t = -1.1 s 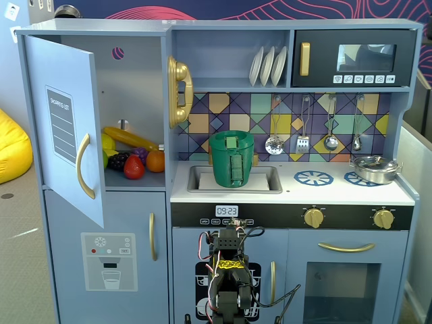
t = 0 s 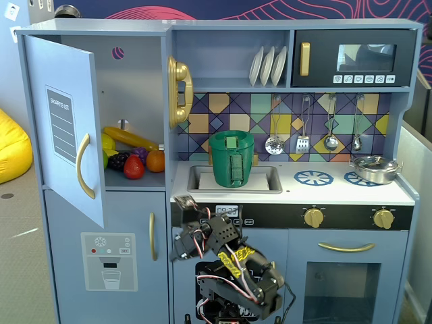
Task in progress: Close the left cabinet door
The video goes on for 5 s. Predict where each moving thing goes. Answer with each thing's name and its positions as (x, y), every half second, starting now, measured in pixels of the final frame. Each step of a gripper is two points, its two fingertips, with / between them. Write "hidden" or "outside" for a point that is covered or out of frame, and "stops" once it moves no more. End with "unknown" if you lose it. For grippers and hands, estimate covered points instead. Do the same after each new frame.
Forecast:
blue cabinet door with shopping list: (65, 127) (65, 127) (65, 127) (66, 127) (71, 125) (92, 117) (99, 112) stops
gripper: (186, 265)/(185, 265) (135, 229)/(135, 230) (98, 202)/(98, 202) (70, 194)/(70, 194) (83, 182)/(83, 182) (118, 165)/(118, 165) (151, 149)/(151, 149) (154, 169)/(154, 169) (214, 227)/(214, 227) (238, 288)/(238, 288) (238, 294)/(238, 294)

